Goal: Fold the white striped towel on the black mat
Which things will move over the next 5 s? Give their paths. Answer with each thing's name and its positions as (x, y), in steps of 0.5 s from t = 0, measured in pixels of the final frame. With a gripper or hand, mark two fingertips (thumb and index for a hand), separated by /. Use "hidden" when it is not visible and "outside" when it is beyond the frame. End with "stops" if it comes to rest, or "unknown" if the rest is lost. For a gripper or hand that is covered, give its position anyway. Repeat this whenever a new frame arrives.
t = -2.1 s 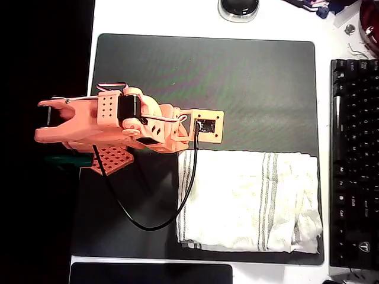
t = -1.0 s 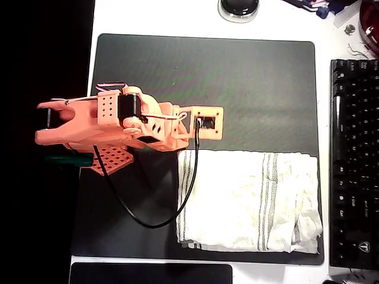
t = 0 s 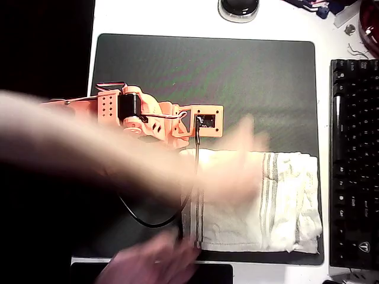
white striped towel: (250, 201) (246, 155) stops
orange robot gripper: (179, 133)/(179, 137) (178, 133)/(178, 137) (178, 133)/(178, 137) (178, 128)/(178, 132) (183, 100)/(184, 106) (204, 66)/(207, 75) (226, 53)/(229, 66) (226, 56)/(227, 72) (225, 62)/(226, 74) (225, 67)/(225, 75) (224, 67)/(225, 72)
human hand on the left: (174, 232)/(194, 240) outside outside outside outside (18, 253)/(33, 225) (39, 240)/(61, 211) (45, 244)/(64, 217) (46, 247)/(65, 220) (47, 250)/(65, 223) (46, 251)/(65, 224)

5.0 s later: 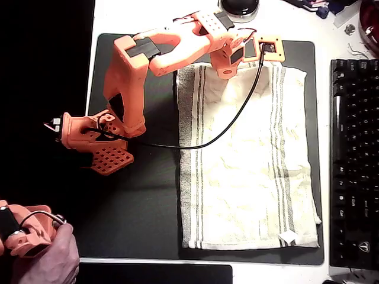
white striped towel: (246, 155) (245, 155) (247, 156) (248, 169) (249, 190) (248, 203) (246, 209) (246, 209) (246, 208) (246, 206) (246, 202)
orange robot gripper: (224, 67)/(225, 72) (223, 64)/(223, 69) (232, 66)/(233, 71) (239, 108)/(238, 113) (234, 167)/(232, 172) (225, 215)/(223, 219) (215, 219)/(213, 224) (204, 195)/(203, 204) (194, 171)/(193, 183) (190, 152)/(189, 164) (189, 138)/(189, 147)
human hand on the left: (46, 251)/(65, 224) (37, 248)/(57, 222) (25, 279)/(43, 256) outside outside outside outside outside outside outside outside

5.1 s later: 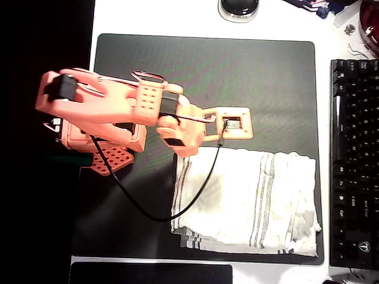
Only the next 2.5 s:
orange robot gripper: (189, 135)/(189, 143) (182, 136)/(182, 141) (180, 135)/(181, 140) stops

